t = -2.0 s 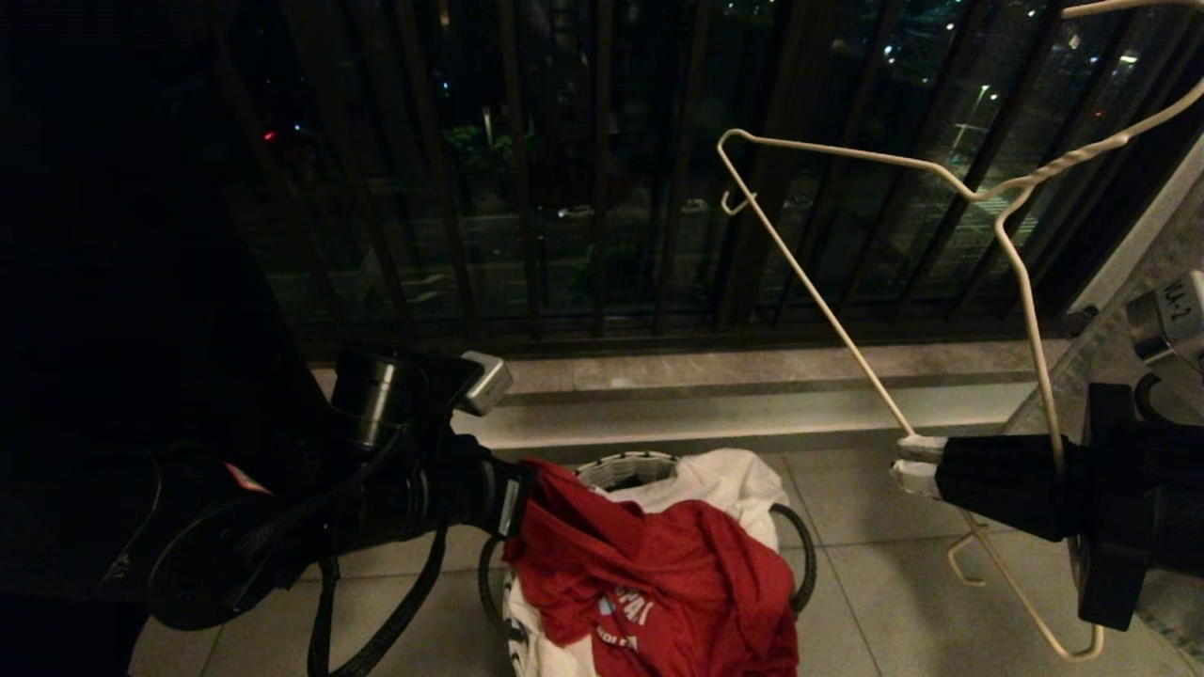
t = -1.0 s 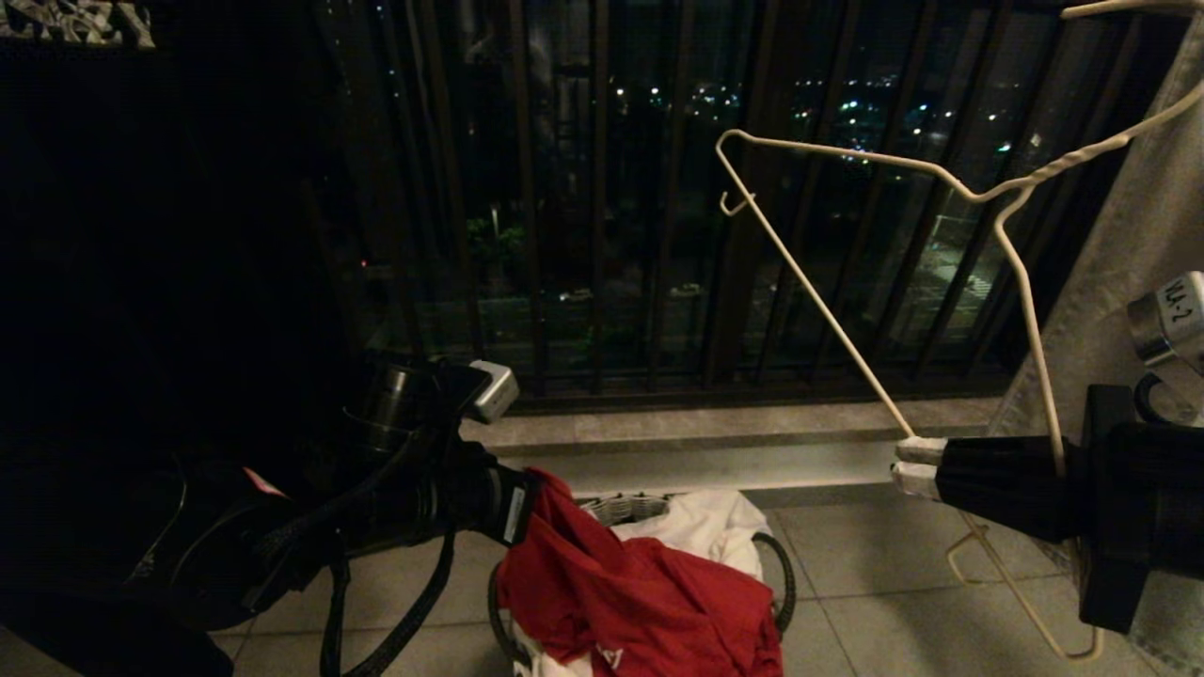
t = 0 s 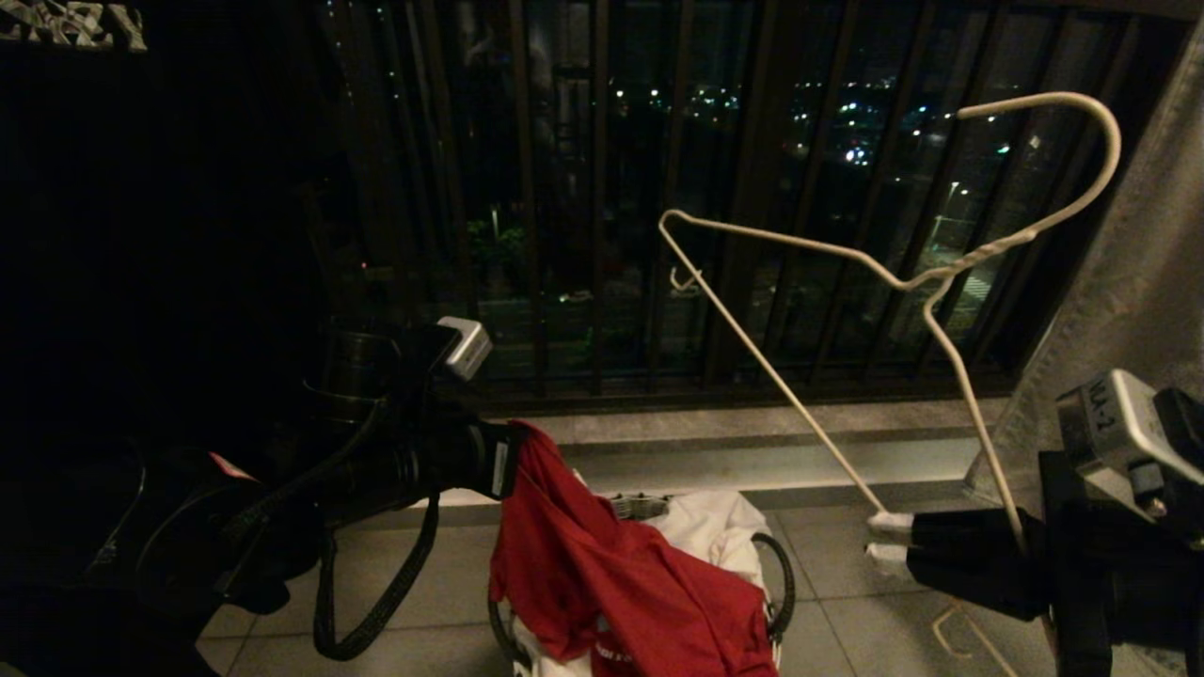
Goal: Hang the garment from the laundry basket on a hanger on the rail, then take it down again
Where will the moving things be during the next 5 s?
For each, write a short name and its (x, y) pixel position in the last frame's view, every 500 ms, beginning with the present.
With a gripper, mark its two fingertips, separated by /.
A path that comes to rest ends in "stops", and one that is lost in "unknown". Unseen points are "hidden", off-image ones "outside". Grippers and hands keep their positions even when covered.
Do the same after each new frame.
red T-shirt: (628, 574) (605, 566) (598, 560) (598, 564) (598, 568) (596, 575) (593, 571) (589, 567) (581, 560) (573, 538) (559, 545)
cream wire hanger: (899, 389) (817, 488) (771, 555) (756, 563) (741, 570) (734, 575) (736, 575) (738, 575) (743, 575) (748, 578) (737, 587)
robot's left gripper: (526, 420)/(528, 421) (510, 395)/(513, 396) (506, 384)/(509, 385) (507, 380)/(510, 381) (519, 388)/(522, 389) (508, 415)/(511, 417) (515, 406)/(518, 407) (531, 407)/(534, 408) (546, 382)/(550, 384) (569, 328)/(572, 331) (531, 358)/(533, 361)
robot's right gripper: (878, 542)/(881, 525) (856, 667)/(855, 644) outside outside outside outside outside outside outside outside outside

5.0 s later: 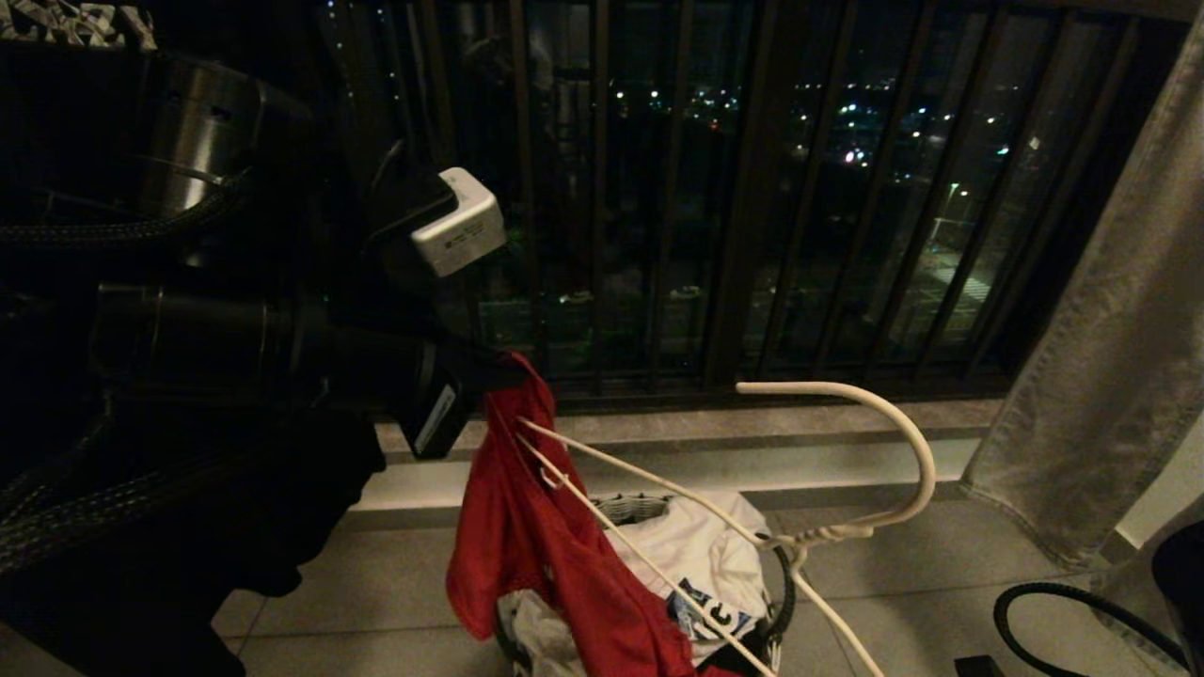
red T-shirt: (559, 545) (543, 558) (525, 566) (517, 533) (506, 545) (479, 575) (453, 592) (472, 580) (455, 574) (434, 582) (425, 583)
cream wire hanger: (737, 587) (718, 612) (692, 628) (653, 611) (689, 613) (734, 653) (743, 675) (723, 675) (732, 675) (707, 637) (658, 612)
robot's left gripper: (531, 358)/(533, 361) (513, 384)/(516, 387) (483, 382)/(485, 385) (477, 322)/(479, 325) (494, 359)/(495, 363) (538, 388)/(539, 392) (560, 403)/(561, 408) (600, 406)/(601, 411) (562, 402)/(562, 407) (477, 394)/(478, 399) (410, 380)/(411, 385)

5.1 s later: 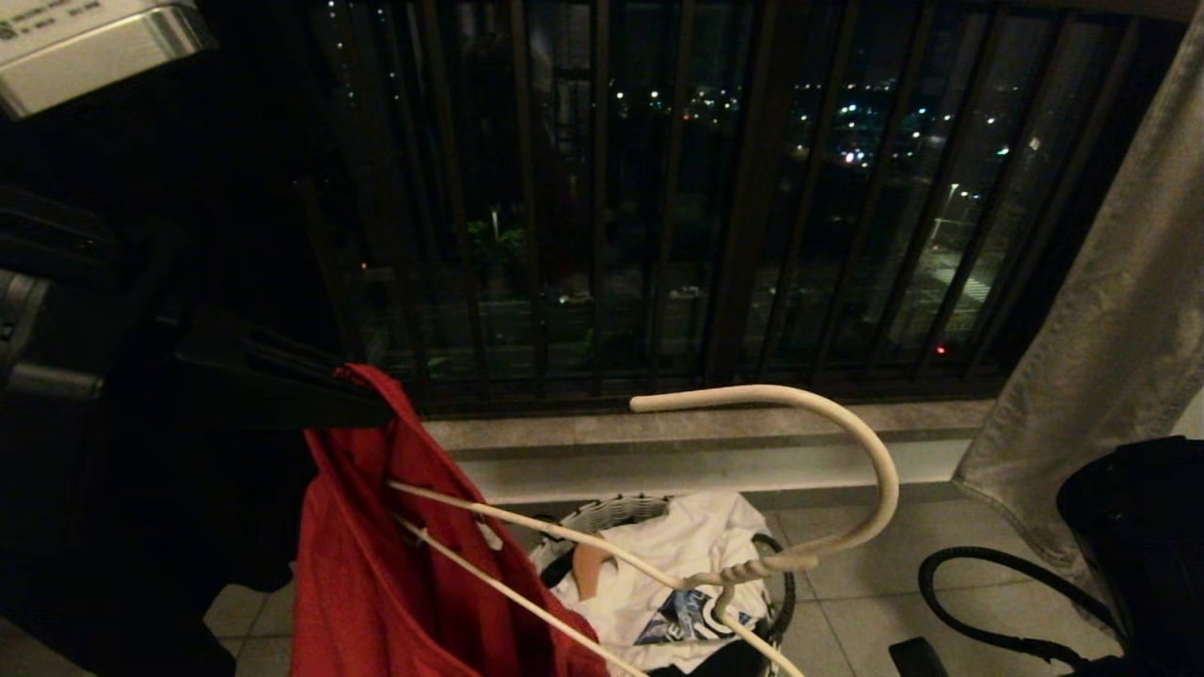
red T-shirt: (423, 583) (411, 576) (402, 570) (407, 565) (419, 560) (438, 557) (447, 559) (469, 536) (500, 498) (507, 484) (522, 494)
cream wire hanger: (651, 609) (652, 611) (665, 651) (666, 673) (655, 675) (641, 675) (642, 675) (648, 647) (655, 596) (648, 557) (642, 547)
robot's left gripper: (401, 382)/(403, 387) (353, 373)/(355, 378) (338, 359)/(340, 364) (357, 335)/(359, 340) (398, 325)/(400, 330) (443, 331)/(444, 336) (470, 335)/(472, 341) (493, 346)/(494, 352) (508, 257)/(510, 262) (563, 239)/(565, 244) (618, 268)/(619, 272)

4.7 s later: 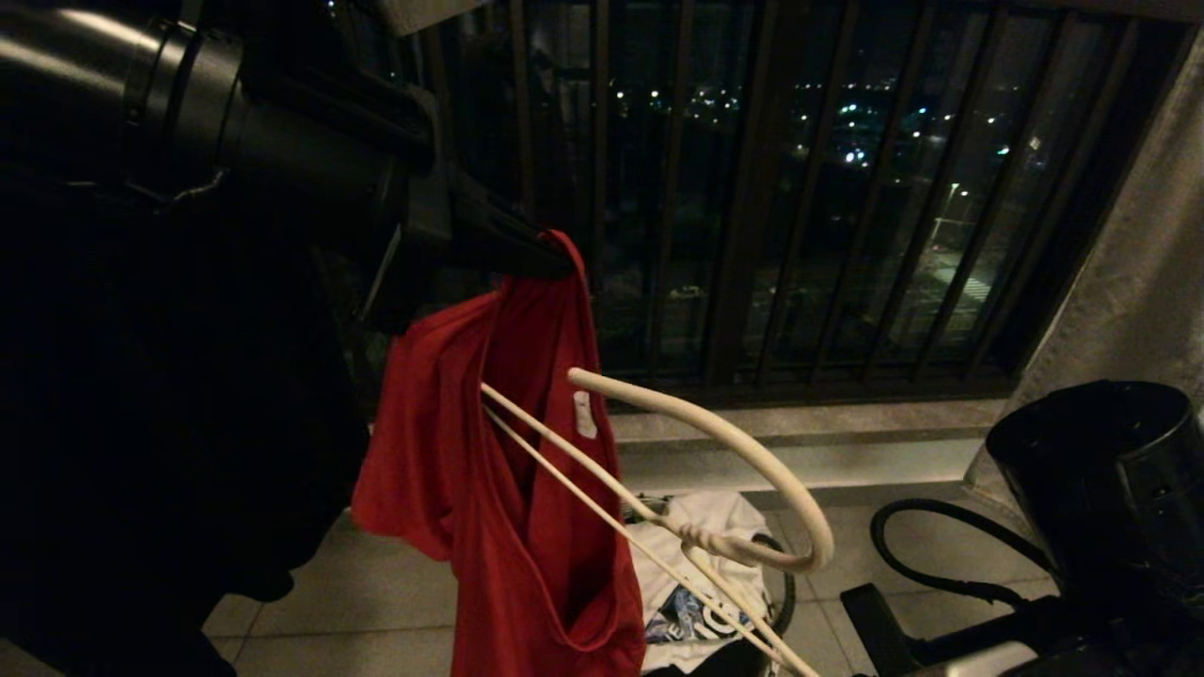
red T-shirt: (514, 487) (527, 497) (544, 510) (549, 525) (540, 540) (542, 547) (548, 549) (545, 541) (549, 535) (556, 534) (563, 532)
cream wire hanger: (645, 555) (640, 544) (634, 532) (632, 515) (634, 496) (645, 481) (657, 482) (660, 468) (661, 458) (663, 453) (664, 448)
robot's left gripper: (582, 249)/(584, 253) (628, 280)/(629, 285) (664, 331)/(667, 337) (680, 346)/(683, 352) (663, 373)/(666, 380) (708, 393)/(711, 400) (714, 402)/(718, 409) (721, 385)/(725, 392) (693, 344)/(697, 351) (707, 352)/(712, 360) (770, 380)/(775, 388)
robot's right gripper: outside outside outside outside outside/(729, 659) outside/(726, 655) outside/(725, 654) (733, 648)/(727, 621) (738, 625)/(733, 600) (739, 628)/(733, 604) (742, 636)/(736, 610)

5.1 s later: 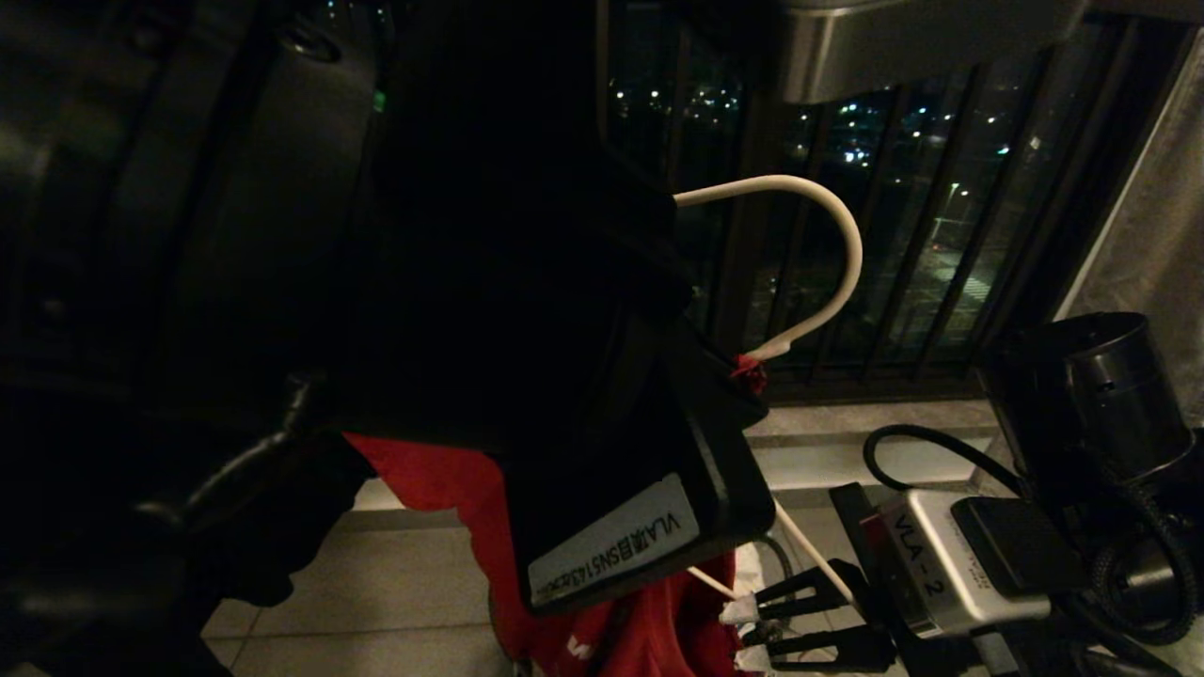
red T-shirt: (564, 532) (568, 529) (561, 534) (546, 537) (562, 513) (568, 504) (568, 502) (531, 563) (499, 610) stops
cream wire hanger: (664, 448) (662, 449) (656, 449) (648, 448) (660, 426) (666, 419) (669, 418) (623, 497) (585, 563) (585, 572) (596, 567)
robot's left gripper: (774, 381)/(779, 390) (767, 360)/(800, 419) (699, 311)/(789, 489) (602, 289)/(694, 495) (529, 323)/(533, 331) (394, 198)/(398, 203) (419, 214)/(421, 217) (373, 318)/(374, 322) (301, 421)/(300, 426) (318, 389)/(310, 470) (347, 374)/(334, 478)
robot's right gripper: (743, 637)/(737, 611) (744, 637)/(738, 612) (743, 634)/(737, 608) (739, 629)/(734, 604) (741, 605)/(736, 582) (747, 595)/(743, 572) (748, 597)/(743, 574) (735, 665)/(729, 639) outside outside outside

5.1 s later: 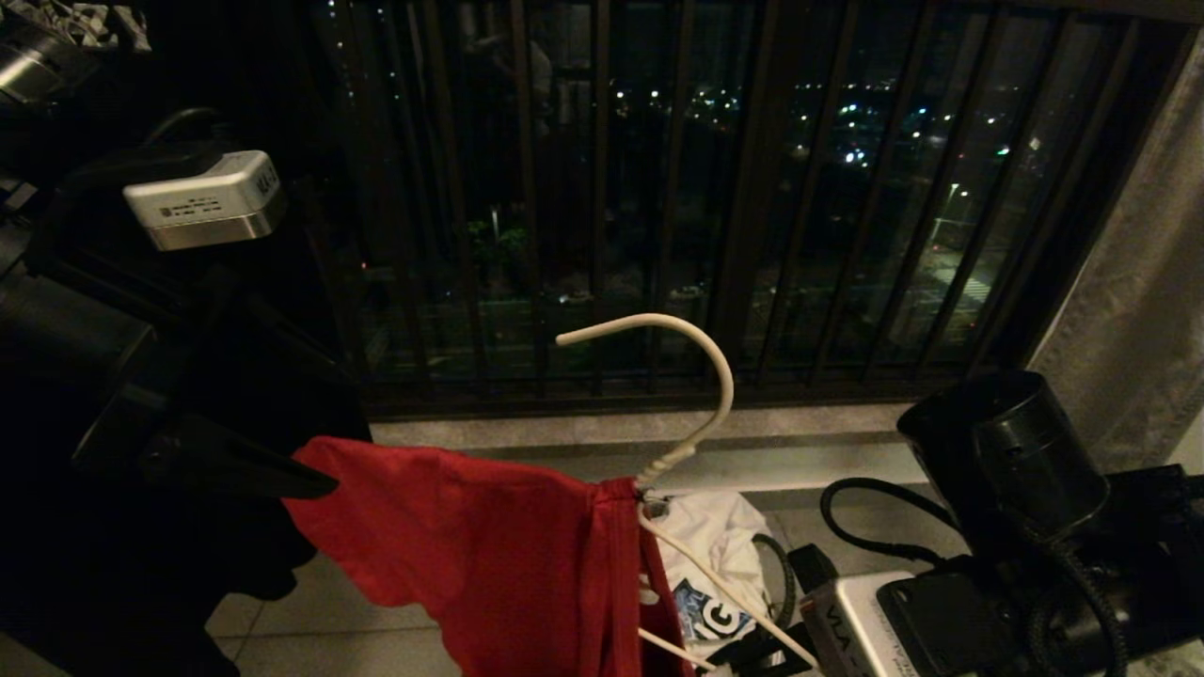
red T-shirt: (510, 611) (505, 616) (509, 623) (511, 628) (509, 632) (507, 629) (500, 620) (486, 610) (472, 595) (458, 581) (437, 565)
cream wire hanger: (598, 566) (626, 580) (647, 592) (657, 599) (662, 604) (658, 600) (649, 585) (646, 563) (639, 539) (632, 515) (621, 491)
robot's left gripper: (358, 367)/(344, 474) (393, 365)/(373, 487) (431, 390)/(407, 523) (442, 430)/(417, 567) (455, 442)/(433, 581) (454, 456)/(438, 555) (446, 493)/(444, 508) (446, 491)/(443, 507) (444, 490)/(442, 502) (449, 459)/(449, 470) (436, 452)/(436, 462)
robot's right gripper: outside outside outside outside outside outside outside outside outside/(734, 658) outside/(734, 621) outside/(738, 565)

